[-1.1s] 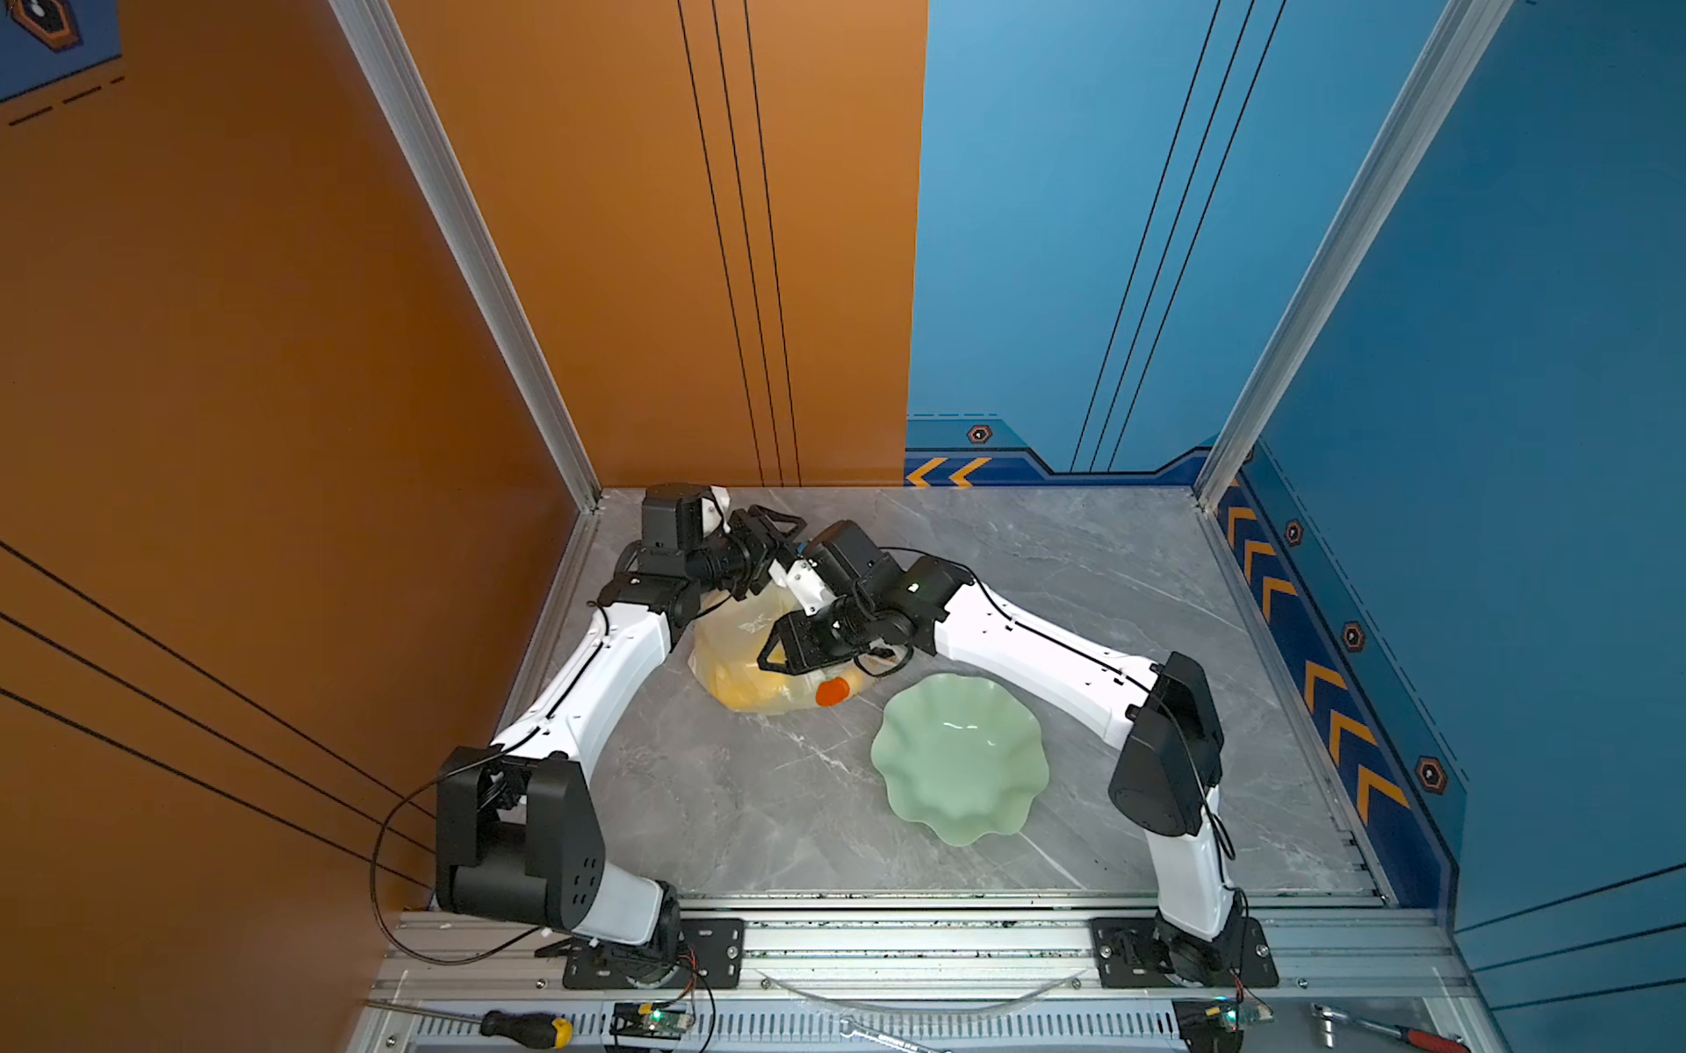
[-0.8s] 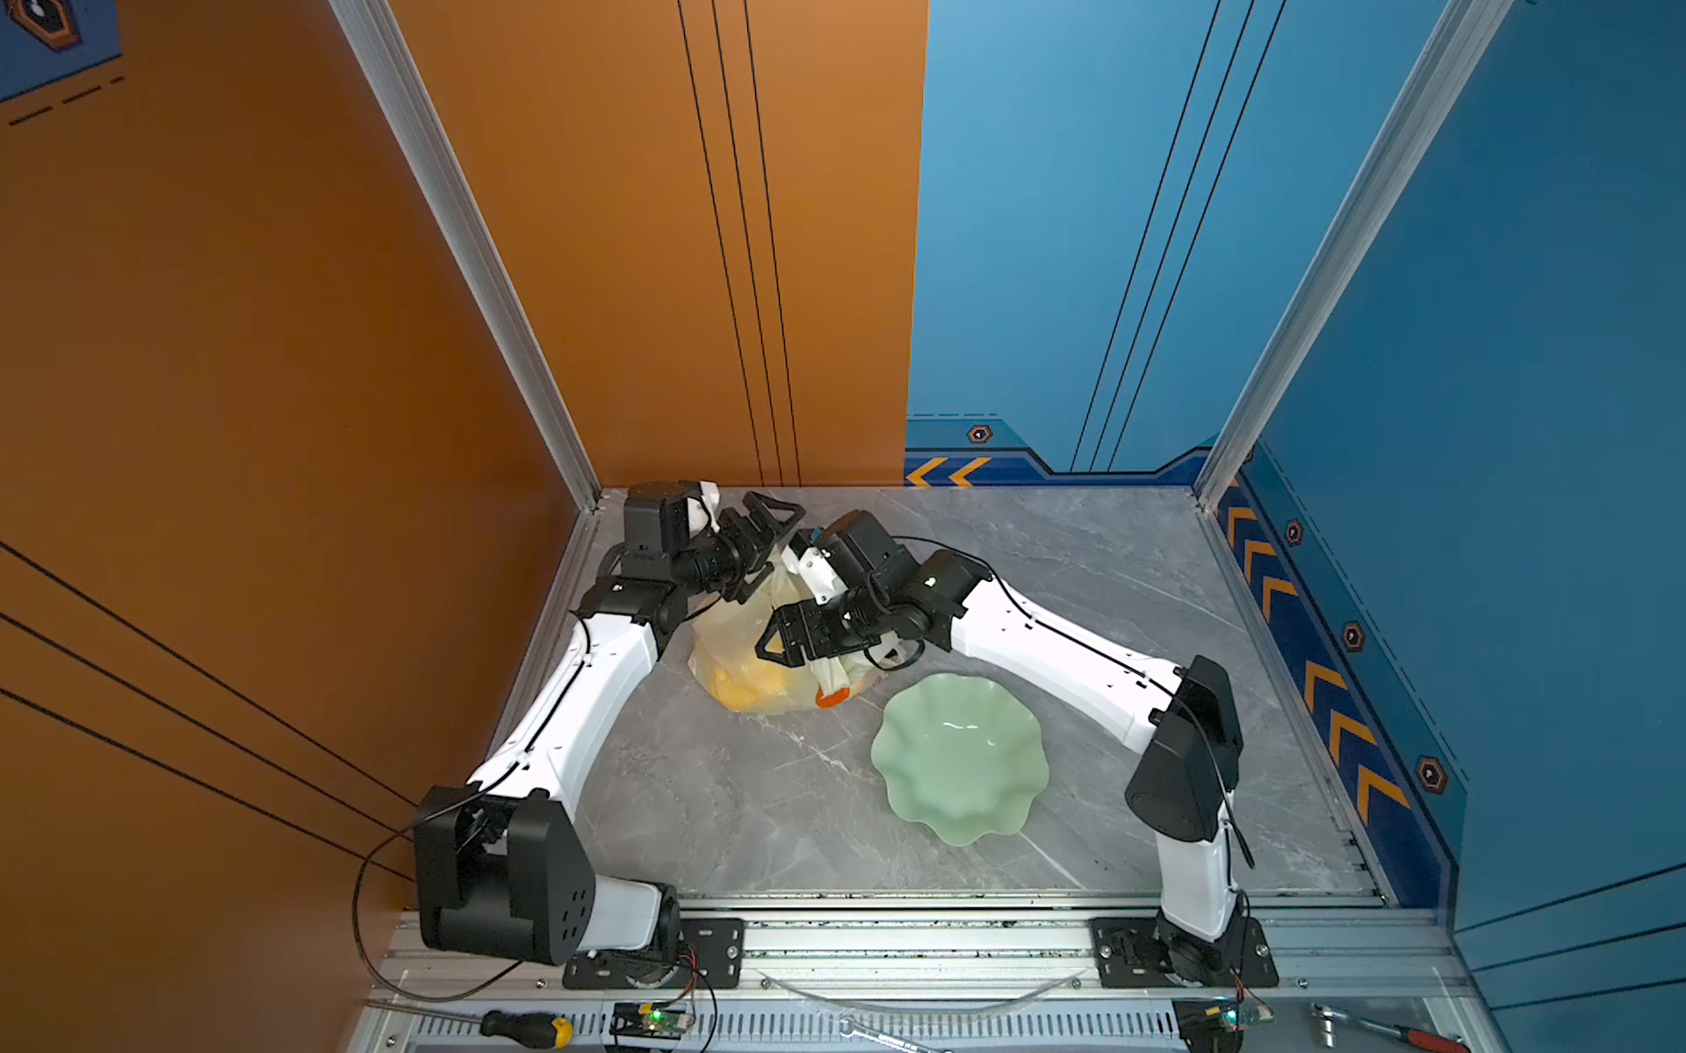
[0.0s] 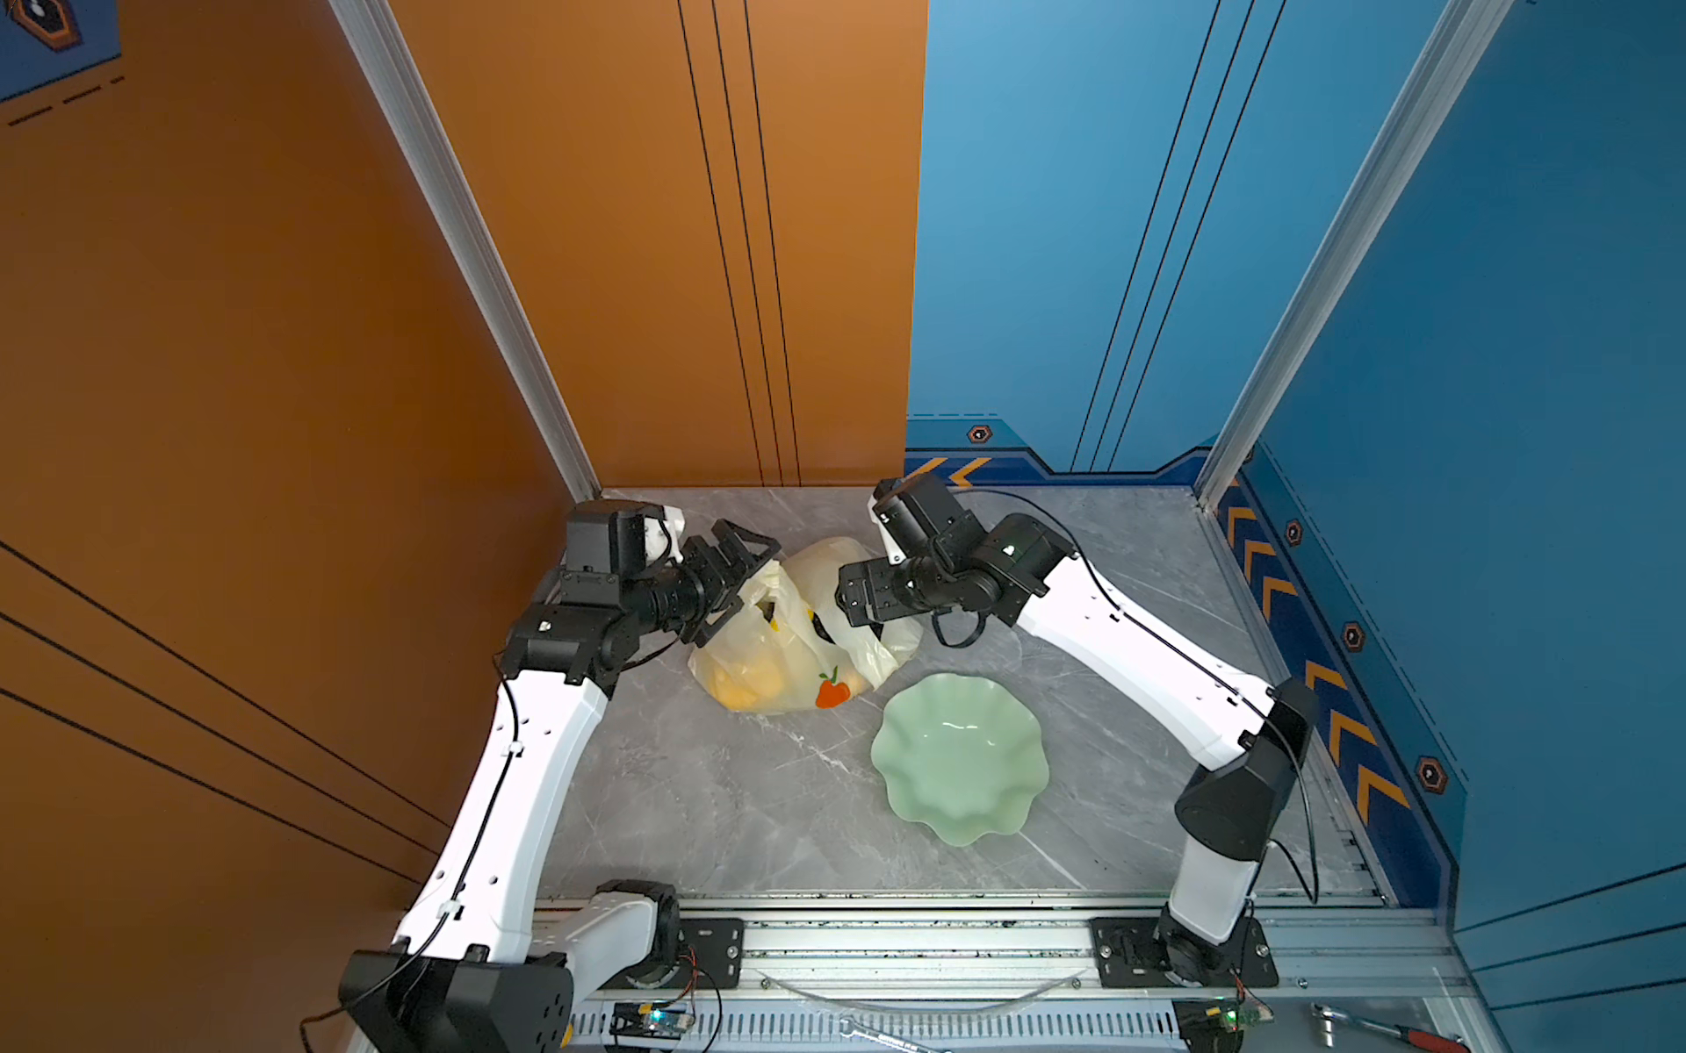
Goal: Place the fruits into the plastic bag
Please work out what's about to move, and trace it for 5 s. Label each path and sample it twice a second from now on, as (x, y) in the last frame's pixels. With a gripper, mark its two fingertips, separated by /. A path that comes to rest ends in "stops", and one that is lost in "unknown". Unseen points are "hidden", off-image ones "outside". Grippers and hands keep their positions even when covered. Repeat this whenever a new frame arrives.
robot's left gripper: (745, 595)/(778, 544) (724, 634)/(762, 583) (689, 616)/(731, 567) (608, 640)/(663, 593) (564, 692)/(633, 650) (584, 700)/(651, 662) (595, 681)/(661, 650) (625, 660)/(690, 643) (635, 641)/(700, 630) stops
robot's right gripper: (842, 597)/(911, 583) (880, 562)/(950, 554) (908, 541)/(981, 533) (971, 565)/(1041, 553) (1133, 557)/(1211, 575) (1142, 634)/(1212, 655) (1126, 627)/(1191, 645) (1108, 627)/(1171, 639) (1101, 627)/(1164, 637) stops

